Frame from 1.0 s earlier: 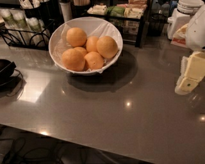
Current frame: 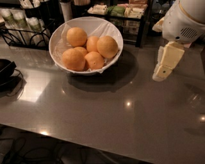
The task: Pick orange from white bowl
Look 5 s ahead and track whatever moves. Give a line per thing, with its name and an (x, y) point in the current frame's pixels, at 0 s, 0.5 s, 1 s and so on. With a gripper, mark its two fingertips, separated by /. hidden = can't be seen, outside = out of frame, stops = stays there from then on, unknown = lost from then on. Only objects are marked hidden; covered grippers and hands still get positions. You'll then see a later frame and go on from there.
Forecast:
cream robot gripper: (156, 79)/(153, 29) (130, 64)/(130, 20) (126, 63)/(129, 20) (115, 59)/(122, 21) (106, 56)/(113, 22) (104, 56)/(111, 25) (102, 56)/(108, 28) (101, 58)/(107, 31) (102, 61)/(107, 35) (102, 60)/(107, 37) (102, 58)/(106, 39)

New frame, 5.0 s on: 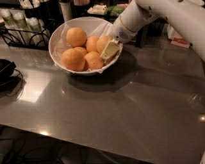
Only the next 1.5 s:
orange: (107, 46) (106, 45) (102, 38) (99, 33)
cream robot gripper: (102, 58)/(106, 39) (102, 56)/(105, 37) (99, 51)/(103, 30) (97, 47)/(101, 25)

